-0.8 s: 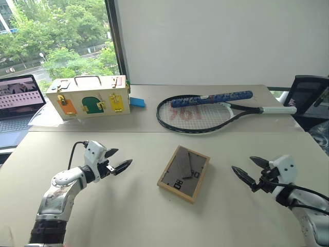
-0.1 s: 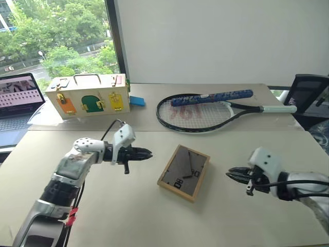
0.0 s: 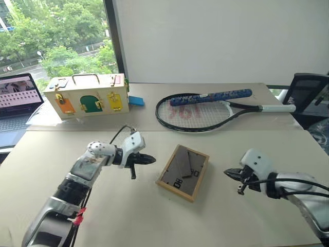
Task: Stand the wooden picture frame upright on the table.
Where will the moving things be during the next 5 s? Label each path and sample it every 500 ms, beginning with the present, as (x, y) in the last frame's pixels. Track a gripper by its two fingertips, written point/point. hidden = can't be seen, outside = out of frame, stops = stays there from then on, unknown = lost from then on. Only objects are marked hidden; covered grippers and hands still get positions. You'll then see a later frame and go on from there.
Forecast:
wooden picture frame: (184, 173) (176, 173) (167, 173) (171, 173) (174, 173) (174, 171) (171, 168) (165, 149) (166, 140) (172, 142) (175, 144)
left gripper: (156, 161)/(155, 159) (157, 181)/(156, 179) (133, 180)/(131, 178) (141, 180)/(139, 179) (148, 180)/(147, 180) (161, 177)/(159, 179) (176, 174)/(173, 177) (166, 158)/(165, 162) (167, 151)/(165, 155) (172, 155)/(170, 158) (174, 157)/(172, 160)
right gripper: (224, 172)/(225, 170) (194, 162)/(195, 160) (181, 162)/(182, 160) (191, 166)/(192, 164) (201, 170)/(202, 169) (199, 174)/(200, 172) (189, 177)/(190, 174) (198, 156)/(200, 155) (194, 147)/(196, 141) (179, 148)/(183, 134) (174, 153)/(179, 134)

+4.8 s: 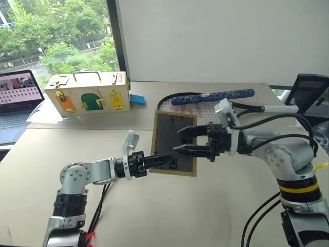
wooden picture frame: (174, 143) (176, 144) (177, 145) (179, 144) (179, 143) (179, 142) (176, 137) (172, 132) (169, 135) (170, 139) (171, 139)
left gripper: (173, 157)/(171, 160) (175, 158)/(173, 161) (176, 159)/(174, 162) (177, 157)/(175, 160) (177, 154)/(175, 157) (178, 151)/(176, 154) (164, 154)/(160, 152) (147, 160)/(141, 150) (138, 163)/(129, 147) (130, 163)/(120, 146) (116, 165)/(106, 147)
right gripper: (173, 149)/(177, 132) (177, 158)/(181, 137) (181, 166)/(185, 143) (184, 159)/(187, 138) (186, 149)/(186, 131) (187, 139)/(186, 123) (180, 139)/(180, 131) (172, 145)/(176, 139) (167, 151)/(172, 146) (167, 153)/(171, 149) (167, 152)/(171, 149)

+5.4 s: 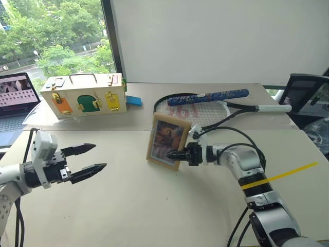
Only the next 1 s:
left gripper: (107, 164)/(96, 145) (108, 156)/(97, 137) (112, 142)/(98, 132)
right gripper: (166, 155)/(170, 152) (173, 166)/(182, 156) (217, 160)/(229, 147)

